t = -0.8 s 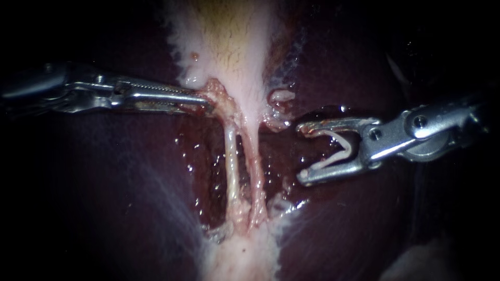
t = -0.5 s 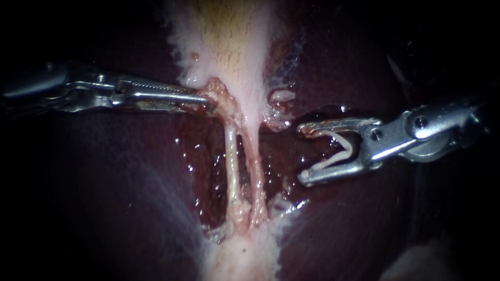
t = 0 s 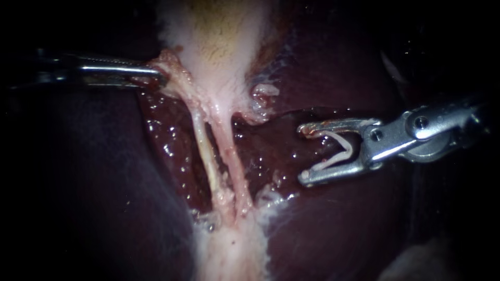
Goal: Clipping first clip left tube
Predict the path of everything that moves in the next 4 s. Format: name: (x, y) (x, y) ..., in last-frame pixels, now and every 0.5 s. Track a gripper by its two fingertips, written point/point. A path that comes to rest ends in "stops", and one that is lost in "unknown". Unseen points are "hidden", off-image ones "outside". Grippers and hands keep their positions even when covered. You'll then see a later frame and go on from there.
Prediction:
white surgical clip: (331, 151) (324, 155) (279, 167) (240, 180) (232, 193) (223, 206) (215, 216) (210, 217) (204, 218)
pale yellowish tissue tube: (207, 157) (200, 155) (203, 157) (205, 159) (204, 162) (204, 165) (204, 168) stops
left gripper: (166, 75)/(165, 83) (156, 76)/(155, 84) (161, 81)/(159, 89) (164, 85)/(162, 94) stops
right gripper: (300, 130)/(301, 180) (292, 133)/(293, 183) (250, 146)/(249, 194) (214, 160)/(212, 206) (205, 173)/(205, 219) (195, 187)/(199, 232) (186, 200)/(192, 242) (181, 208)/(186, 236) (176, 216)/(179, 231)

